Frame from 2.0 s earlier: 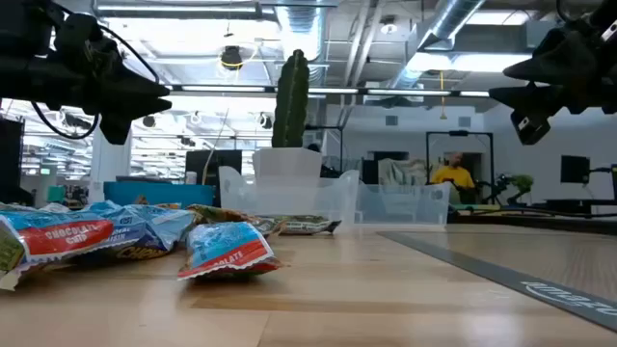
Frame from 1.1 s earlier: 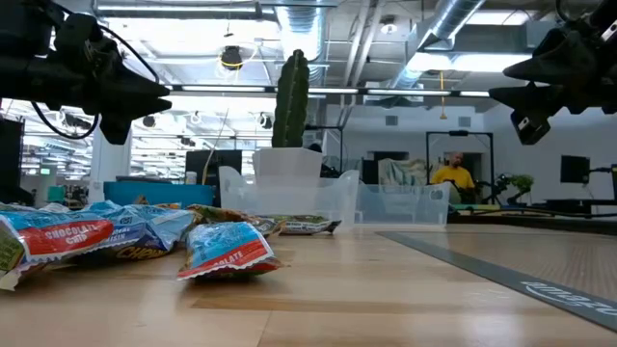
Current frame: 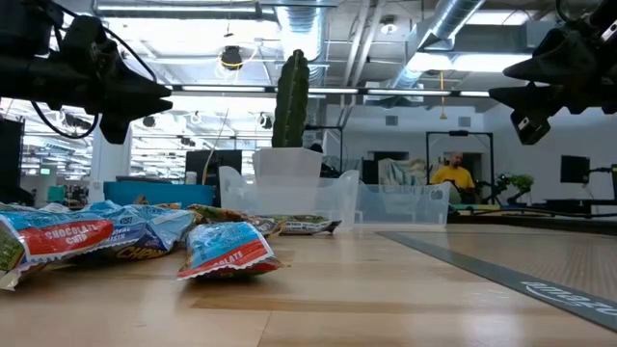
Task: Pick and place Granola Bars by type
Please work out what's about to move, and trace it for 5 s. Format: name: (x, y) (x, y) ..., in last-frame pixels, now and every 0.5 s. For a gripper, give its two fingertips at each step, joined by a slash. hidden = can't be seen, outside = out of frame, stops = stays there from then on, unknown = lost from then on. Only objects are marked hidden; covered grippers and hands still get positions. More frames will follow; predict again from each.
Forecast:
robot's left gripper: (172, 105)/(171, 97) (173, 84)/(171, 73) (171, 83)/(169, 70) (156, 65)/(153, 52) (170, 67)/(164, 54) (130, 120)/(120, 108) (42, 159)/(43, 152) outside outside outside outside

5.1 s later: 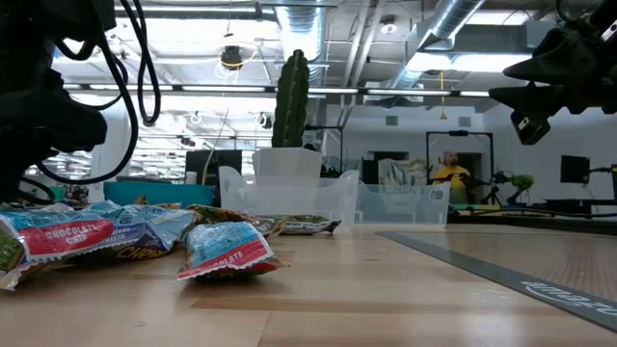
blue and red chocolate chip granola bar: (29, 218) (19, 192) (121, 108) (158, 84) (171, 101) (176, 132) (184, 165) hidden hidden hidden hidden
robot's left gripper: outside (5, 191)/(12, 190) (144, 102)/(149, 98) (166, 81)/(169, 78) (182, 97)/(184, 95) (184, 129)/(186, 128) (193, 161)/(195, 161) (190, 170)/(193, 170) (188, 166)/(199, 164) (190, 111)/(198, 106) (144, 88)/(153, 80)

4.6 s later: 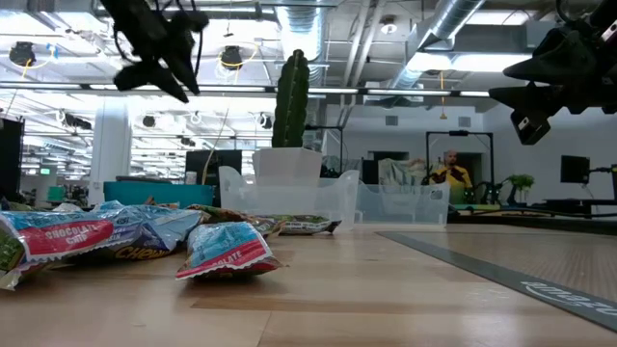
blue and red chocolate chip granola bar: hidden hidden hidden hidden hidden hidden hidden hidden hidden (102, 117) (146, 95)
robot's left gripper: (188, 101)/(196, 94) (129, 84)/(139, 76) (55, 97)/(72, 91) outside/(20, 143) outside/(22, 187) outside/(13, 225) outside outside (20, 211)/(32, 210) (127, 116)/(136, 114) (145, 100)/(152, 98)

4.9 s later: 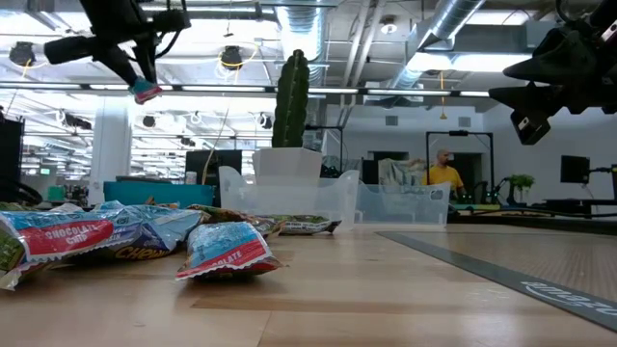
blue and red chocolate chip granola bar: (146, 90) (150, 119) (154, 148) (156, 166) hidden hidden hidden hidden hidden hidden hidden
robot's left gripper: (147, 97)/(154, 95) (161, 118)/(167, 117) (161, 153)/(166, 154) (164, 167)/(169, 168) (163, 167)/(175, 168) (174, 147)/(187, 146) (182, 94)/(195, 83) (129, 56)/(135, 30) outside outside (31, 169)/outside

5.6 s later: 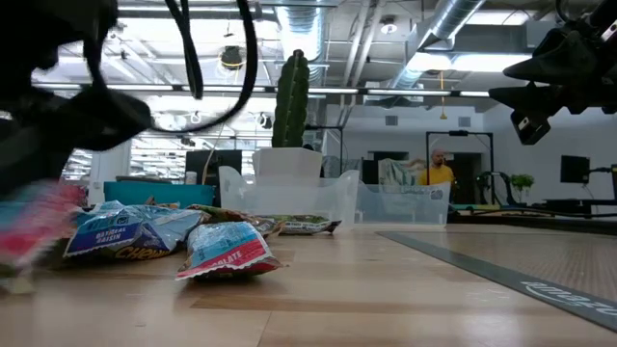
blue and red chocolate chip granola bar: (25, 231) (26, 229) (22, 204) (51, 165) (121, 136) (180, 115) (170, 149) (164, 173) hidden hidden hidden
robot's left gripper: (13, 251)/outside outside outside (77, 132)/(64, 126) (219, 95)/(222, 92) (174, 122)/(179, 122) (160, 156)/(165, 156) (160, 178)/(166, 178) (160, 174)/(172, 174) (193, 121)/(200, 114) (141, 71)/(118, 57)

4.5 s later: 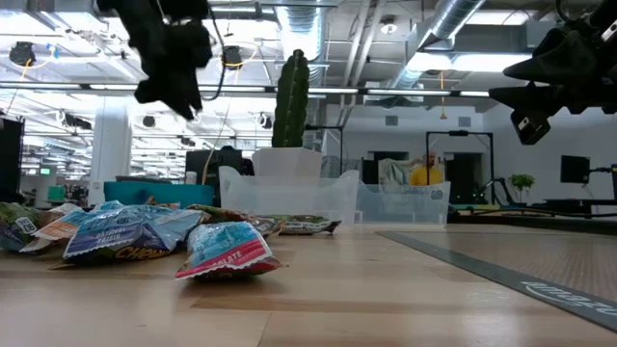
blue and red chocolate chip granola bar: (228, 251) (228, 251) (228, 251) (228, 251) (228, 251) (228, 251) (228, 251) (221, 250) (211, 249) (274, 213) (326, 120)
robot's left gripper: (193, 117)/(199, 109) (134, 68)/(108, 53) (58, 42)/(8, 28) (106, 61)/(64, 55) (219, 105)/(182, 109) (253, 173)/(197, 188) (255, 209)/(177, 230) (260, 247)/(189, 269) (219, 263)/(193, 270) (269, 231)/(252, 238) (356, 100)/(352, 101)

